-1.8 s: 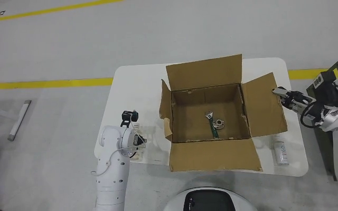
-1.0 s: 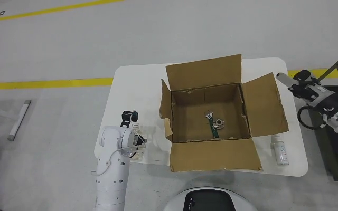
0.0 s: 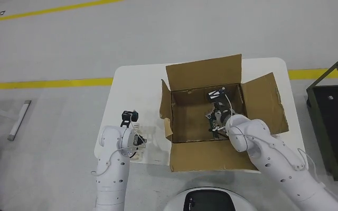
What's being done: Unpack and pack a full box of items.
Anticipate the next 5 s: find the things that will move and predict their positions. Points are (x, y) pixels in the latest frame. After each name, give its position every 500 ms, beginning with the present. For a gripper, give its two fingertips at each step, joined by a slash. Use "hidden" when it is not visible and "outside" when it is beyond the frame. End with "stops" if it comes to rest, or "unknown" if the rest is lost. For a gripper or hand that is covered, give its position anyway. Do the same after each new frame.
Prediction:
robot's right gripper: (213, 108)/(213, 108) (213, 105)/(213, 105) (215, 116)/(215, 115) (210, 122)/(223, 114) (210, 124)/(225, 115) (211, 124)/(222, 117) (210, 125)/(222, 119) (212, 123)/(220, 119) (214, 116)/(217, 114) (204, 116)/(208, 114) (195, 116)/(198, 114)

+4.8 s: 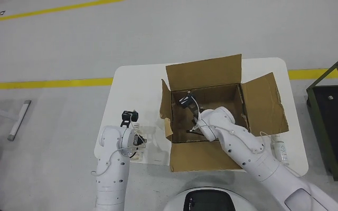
round metal flange: hidden hidden hidden hidden hidden hidden hidden (191, 112) (191, 111) (190, 109) (222, 92)
robot's right gripper: (196, 116)/(199, 114) (192, 118)/(200, 113) (192, 119)/(202, 112) (192, 120)/(203, 113) (193, 121)/(202, 114) (195, 120)/(201, 115) (195, 118)/(200, 115) (192, 112)/(197, 109) (190, 108)/(193, 109) (190, 106)/(192, 108) (208, 88)/(208, 89)

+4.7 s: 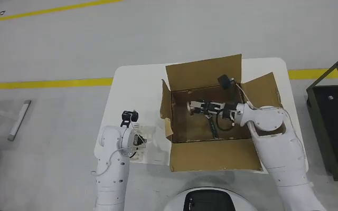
round metal flange: (190, 108) (242, 81) (275, 90) (302, 109) (294, 126) (290, 134) (287, 137) (287, 137) (287, 137) hidden (287, 137)
robot's right gripper: (190, 104)/(192, 105) (238, 76)/(237, 77) (310, 74)/(310, 77) (314, 105)/(319, 108) (296, 121)/(303, 123) (288, 130)/(295, 131) (283, 132)/(291, 133) (287, 126)/(304, 129) (294, 74)/(294, 74) (220, 99)/(220, 99) (214, 109)/(214, 109)

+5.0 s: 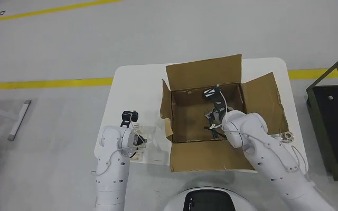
green-handled adjustable wrench: (212, 125) hidden hidden hidden hidden (212, 125) (212, 125) (210, 119) (208, 112) (219, 104) (273, 90)
robot's right gripper: (214, 109)/(214, 109) (209, 118)/(210, 118) (207, 120)/(219, 114) (207, 125)/(220, 119) (206, 125)/(218, 119) (205, 124)/(216, 119) (209, 124)/(212, 123) (207, 118)/(208, 117) (204, 103)/(205, 103) (206, 103)/(206, 103) (238, 75)/(238, 75)

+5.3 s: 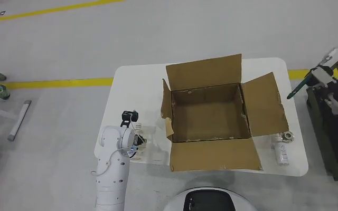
green-handled adjustable wrench: (305, 82) (323, 120) (294, 142) (282, 148) (273, 149) (265, 150) stops
robot's right gripper: (311, 69)/(311, 69) (332, 112)/(333, 112) (287, 133)/(288, 132) (279, 140)/(280, 140) (270, 142)/(271, 142) (263, 143)/(264, 143) (258, 143)/(269, 144) (267, 127)/(278, 128) (313, 99)/(313, 99) (316, 89)/(316, 89) (315, 79)/(315, 79)

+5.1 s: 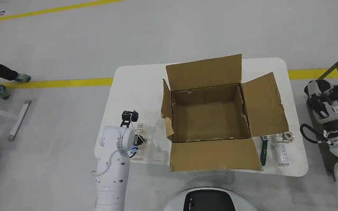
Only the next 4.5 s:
cardboard box: (217, 114) (217, 114) (217, 114) (217, 114) (217, 114) (211, 113) (201, 116) (192, 119) (190, 119) (189, 119)
clear plastic bottle: (138, 142) (138, 142) (138, 142) (135, 139) (124, 117) (117, 87) (134, 80) (152, 73) (140, 85) (130, 97)
robot's left gripper: (120, 137)/(148, 142) (123, 140)/(150, 142) (127, 144)/(150, 145) (130, 141)/(142, 141) (119, 120)/(133, 119) (112, 92)/(127, 88) (128, 70)/(144, 67) (148, 77)/(163, 75) (140, 96)/(154, 94) (125, 101)/(139, 100)
robot's right gripper: (309, 81)/(309, 81) (305, 80)/(305, 80) (304, 81)/(304, 81) (293, 90)/(293, 91) (275, 98)/(277, 101) (267, 101)/(267, 101) (250, 108)/(250, 108) (245, 108)/(245, 109) stops

